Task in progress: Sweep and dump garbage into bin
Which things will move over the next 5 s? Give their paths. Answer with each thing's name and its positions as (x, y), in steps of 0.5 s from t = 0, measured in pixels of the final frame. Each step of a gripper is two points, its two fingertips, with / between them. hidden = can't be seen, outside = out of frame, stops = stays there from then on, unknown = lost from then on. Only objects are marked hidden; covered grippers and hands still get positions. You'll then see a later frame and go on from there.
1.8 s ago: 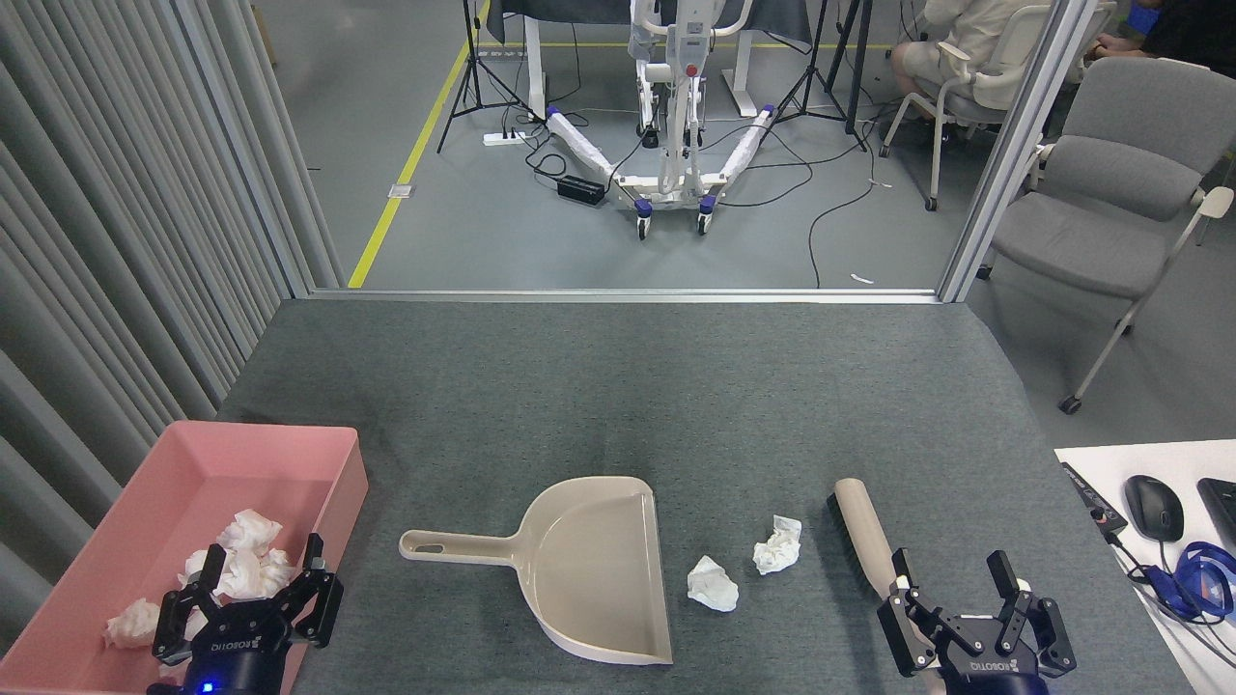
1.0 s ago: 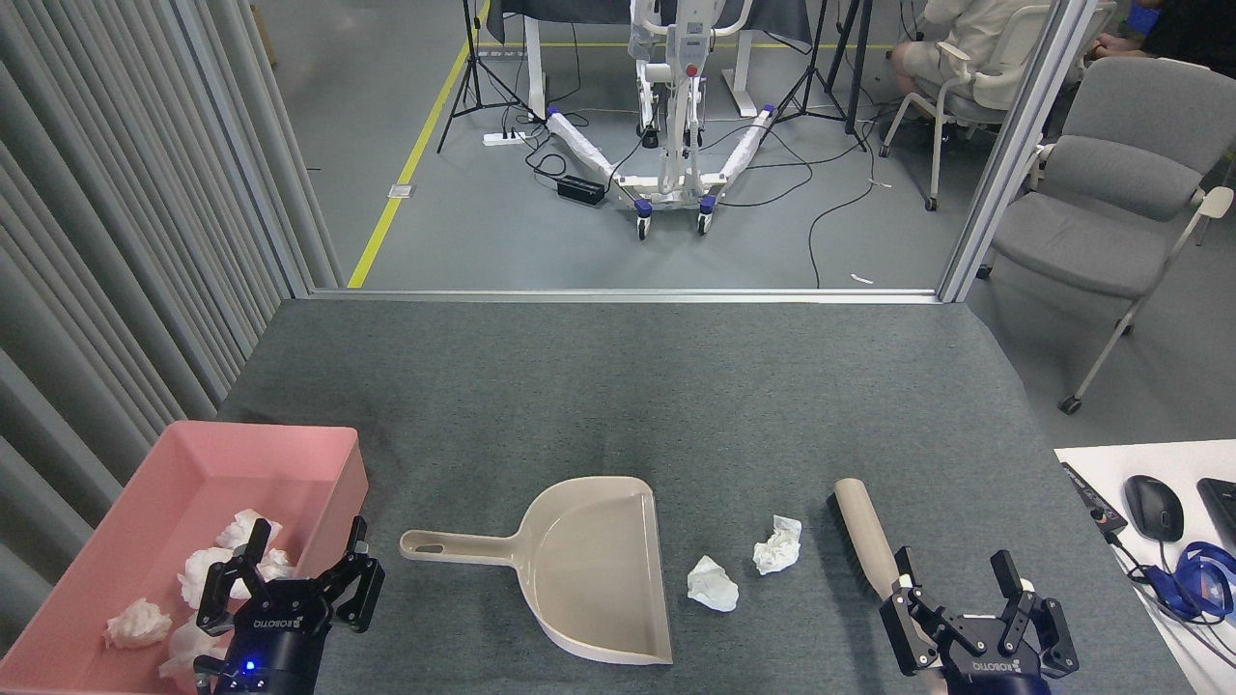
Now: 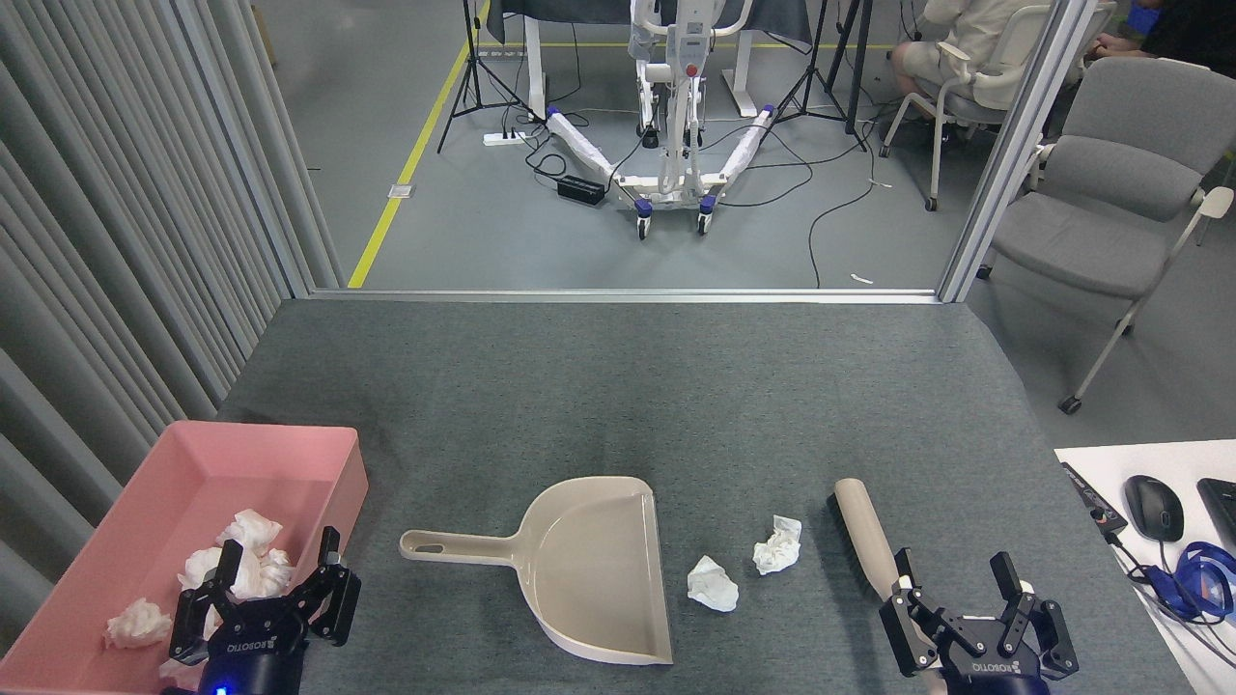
robot's left gripper: (246, 544)/(334, 531) (241, 543)/(329, 532) (250, 536)/(335, 522) (353, 529)/(410, 508) (412, 552)/(459, 530) (423, 570)/(465, 545) (422, 578)/(461, 548) (424, 577)/(460, 544) (419, 569)/(449, 531) (423, 562)/(450, 526) (431, 557)/(453, 526)
robot's right gripper: (993, 550)/(905, 547) (994, 551)/(906, 548) (993, 547)/(906, 543) (992, 543)/(905, 539) (990, 544)/(904, 540) (990, 547)/(904, 543) (991, 550)/(905, 547) (993, 588)/(907, 585) (981, 612)/(897, 609) (973, 635)/(891, 630) (958, 650)/(877, 643)

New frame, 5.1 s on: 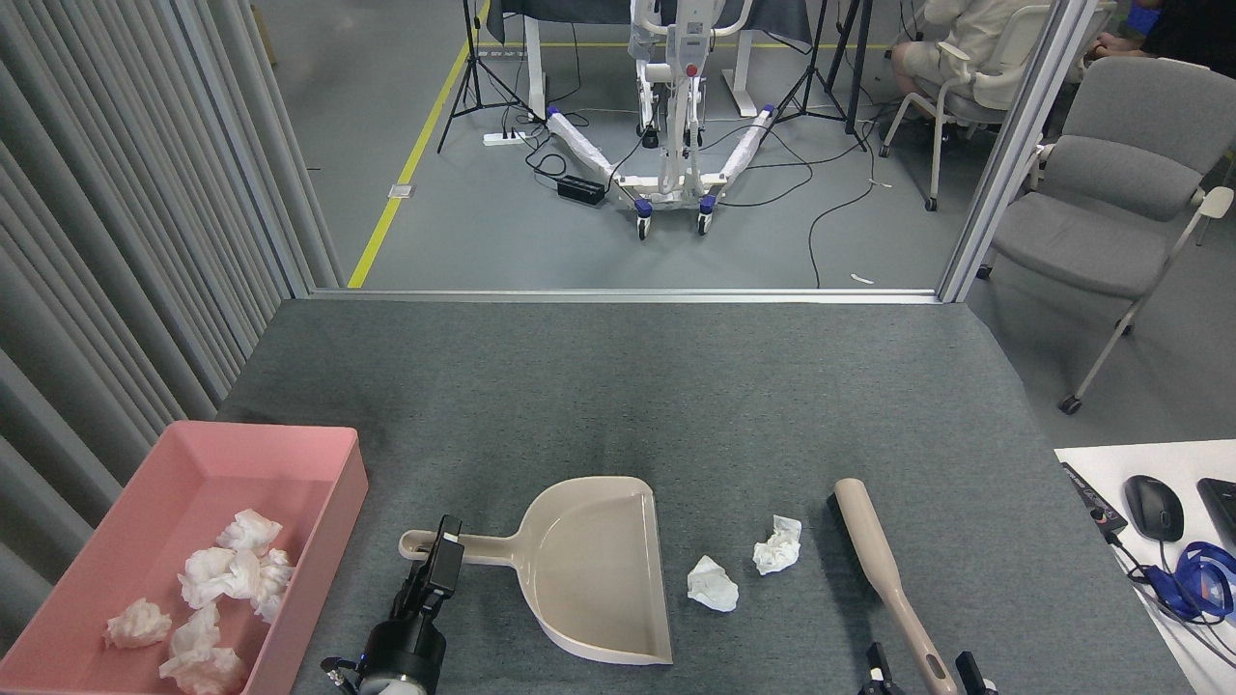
beige dustpan: (581, 566) (581, 566) (581, 566) (581, 568) (581, 568) (581, 568) (581, 567) (578, 548) (555, 520) (494, 476) (397, 435)
beige hand brush: (881, 571) (881, 571) (881, 571) (867, 575) (843, 589) (721, 596) (588, 576) (749, 545) (857, 535) (875, 544) (869, 543)
crumpled white paper ball: (713, 585) (713, 585) (713, 585) (713, 585) (713, 585) (662, 609) (578, 621) (581, 609) (565, 585) (511, 540) (424, 504)
crumpled white paper ball: (778, 546) (778, 546) (778, 546) (778, 546) (776, 546) (673, 562) (547, 575) (547, 562) (526, 540) (467, 505) (372, 473)
robot's left gripper: (433, 555)/(453, 526) (437, 548)/(451, 527) (442, 541)/(450, 529) (445, 537)/(452, 529) (447, 537)/(453, 529) (447, 537)/(453, 530) (449, 533)/(453, 528) (454, 523)/(456, 519) (409, 504)/(409, 504) (340, 477)/(340, 477) (225, 447)/(225, 447)
robot's right gripper: (956, 648)/(875, 642) (955, 643)/(876, 636) (929, 626)/(896, 623) (898, 628)/(898, 628) (879, 652)/(879, 652) (750, 654)/(750, 654) (614, 634)/(614, 634) (777, 580)/(777, 580) (909, 596)/(909, 596) stops

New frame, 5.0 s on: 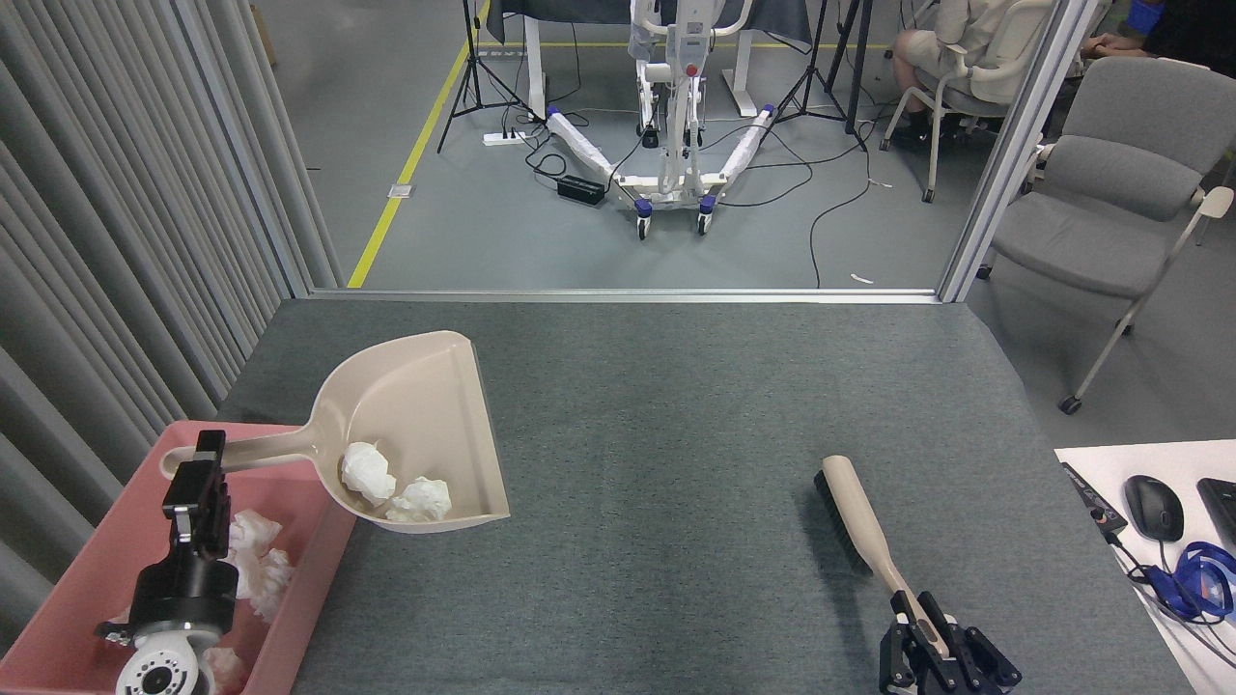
beige dustpan: (392, 432) (272, 440) (154, 471) (86, 505) (54, 504) (65, 427) (288, 398) (475, 488) (537, 547) (561, 571) (581, 579)
crumpled white paper ball: (419, 502) (302, 511) (183, 545) (121, 584) (188, 602) (193, 629) stops
crumpled white paper ball: (367, 471) (245, 487) (120, 524) (54, 562) (113, 590) (160, 608) stops
robot's left gripper: (218, 448)/(218, 448) (54, 458)/(54, 458) outside outside outside outside (101, 398)/(101, 398) (323, 442)/(323, 442) (389, 488)/(389, 488) (418, 511)/(418, 511) (447, 524)/(447, 524)
robot's right gripper: (909, 592)/(909, 592) (921, 592)/(895, 591) (948, 603)/(880, 603) (959, 579)/(888, 580) (987, 553)/(912, 553) (1012, 545)/(934, 543) (1009, 546)/(930, 540) (984, 514)/(904, 507) (962, 499)/(883, 492) stops

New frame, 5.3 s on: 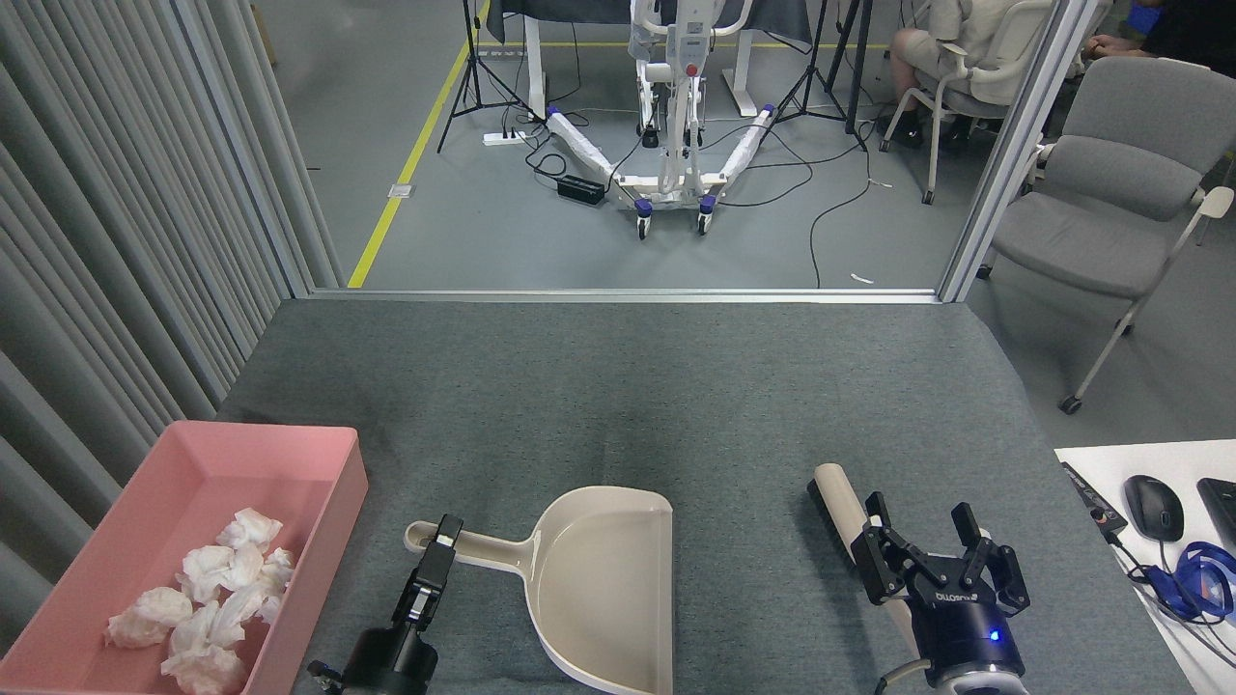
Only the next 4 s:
robot's left gripper: (451, 532)/(451, 532) (448, 543)/(448, 541) (429, 571)/(441, 535) (432, 597)/(445, 558) (419, 606)/(450, 580) (386, 547)/(459, 563) (291, 514)/(370, 540) (271, 546)/(349, 563) (267, 524)/(345, 538)
robot's right gripper: (955, 501)/(877, 493) (955, 502)/(877, 494) (955, 505)/(876, 497) (954, 520)/(876, 512) (954, 524)/(876, 516) (954, 527)/(875, 519) (953, 527)/(874, 519) (950, 526)/(871, 518) (944, 532)/(866, 526)

